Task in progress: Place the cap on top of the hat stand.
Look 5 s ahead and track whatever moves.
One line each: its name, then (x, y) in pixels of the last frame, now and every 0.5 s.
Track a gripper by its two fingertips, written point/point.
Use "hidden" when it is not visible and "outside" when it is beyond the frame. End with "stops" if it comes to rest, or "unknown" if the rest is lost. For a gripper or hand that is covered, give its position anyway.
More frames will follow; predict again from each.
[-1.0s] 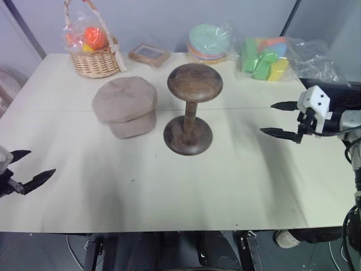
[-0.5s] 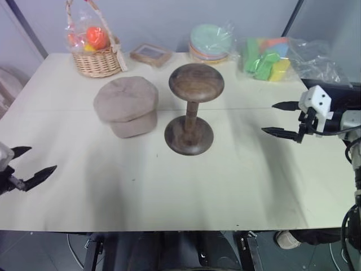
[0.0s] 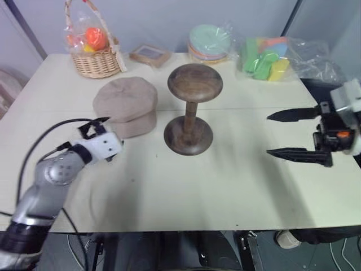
beige newsboy cap: (125, 106) (129, 105) (124, 101) (143, 86) (186, 59) (199, 89) (191, 97) (191, 95) (191, 95) (188, 92) (193, 96)
left gripper: (110, 117)/(124, 141) (141, 111)/(141, 128) (132, 112)/(131, 118) (137, 97)/(136, 101) (158, 73)/(156, 76) (183, 98)/(182, 102) (168, 106)/(169, 133) (124, 107)/(137, 138) (92, 98)/(94, 122) (95, 98)/(97, 122) (97, 93)/(100, 117)
right gripper: (266, 118)/(266, 151) (272, 97)/(271, 137) (273, 93)/(271, 132) (283, 86)/(277, 122) (298, 79)/(288, 110) (287, 84)/(276, 118) (267, 110)/(254, 145) (235, 121)/(228, 156) (186, 129)/(182, 149) (171, 119)/(173, 136) (182, 124)/(184, 127)

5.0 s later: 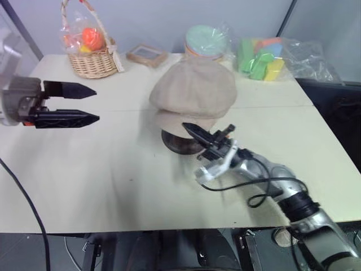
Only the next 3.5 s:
beige newsboy cap: (193, 96) (190, 100) (184, 101) stops
left gripper: (97, 93)/(100, 117) (96, 90)/(99, 115) (96, 89)/(100, 114) (106, 88)/(109, 114) (109, 85)/(111, 110) (103, 86)/(107, 112) (103, 91)/(107, 116) (89, 100)/(94, 124)
right gripper: (182, 124)/(184, 127) (194, 129)/(196, 131) (191, 132)/(192, 137) (196, 133)/(191, 148) (190, 128)/(192, 130) (198, 121)/(200, 124) (217, 130)/(206, 149) (262, 113)/(253, 144)

